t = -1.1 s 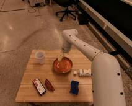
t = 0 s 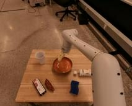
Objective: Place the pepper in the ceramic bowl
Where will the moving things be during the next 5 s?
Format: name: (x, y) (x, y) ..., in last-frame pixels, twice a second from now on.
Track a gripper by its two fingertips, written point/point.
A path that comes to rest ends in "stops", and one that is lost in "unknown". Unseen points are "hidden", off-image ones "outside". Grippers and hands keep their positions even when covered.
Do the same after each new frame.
dark red pepper: (49, 85) (49, 85) (49, 85) (49, 85) (49, 85) (49, 85) (49, 85) (49, 85) (49, 84) (49, 81) (51, 71)
robot's right gripper: (59, 60)/(66, 54) (59, 60)/(66, 54) (59, 60)/(66, 54) (59, 61)/(65, 54) (56, 69)/(62, 59) (53, 81)/(60, 69) (50, 89)/(56, 76) (49, 91)/(54, 78) (51, 88)/(53, 82) (52, 82)/(53, 82) (53, 72)/(53, 72)

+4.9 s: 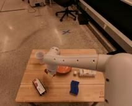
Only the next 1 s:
dark red pepper: (49, 73) (55, 63) (61, 61)
robot's right gripper: (52, 75)/(52, 74) (57, 65)/(58, 64) (60, 64)/(65, 60)

